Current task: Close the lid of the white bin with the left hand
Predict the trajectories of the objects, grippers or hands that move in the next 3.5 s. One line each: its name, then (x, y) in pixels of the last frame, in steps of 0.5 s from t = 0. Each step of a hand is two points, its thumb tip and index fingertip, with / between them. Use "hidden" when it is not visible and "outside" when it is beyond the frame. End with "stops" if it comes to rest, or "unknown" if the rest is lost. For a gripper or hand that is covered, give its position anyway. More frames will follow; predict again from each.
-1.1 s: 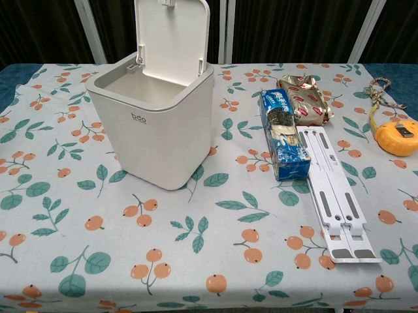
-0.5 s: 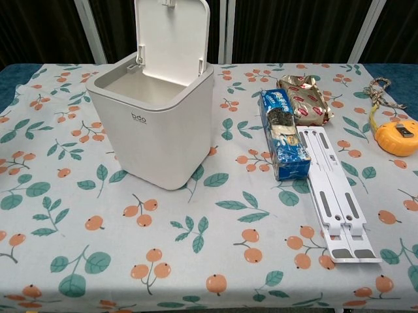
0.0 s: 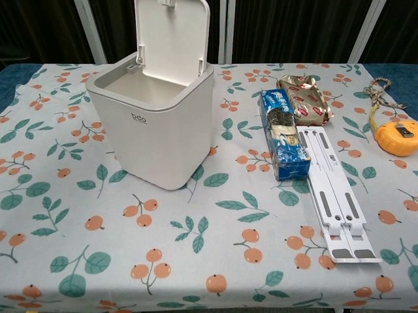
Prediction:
white bin lid: (172, 38) (172, 38) (172, 38) (159, 36) (153, 48) (150, 65) (149, 78) (150, 79)
left robot hand: outside (158, 37)/(196, 0) (149, 51)/(190, 0) (119, 62)/(170, 0) (88, 85)/(155, 18) (74, 112)/(147, 48) (73, 134)/(142, 70) (74, 142)/(140, 77)

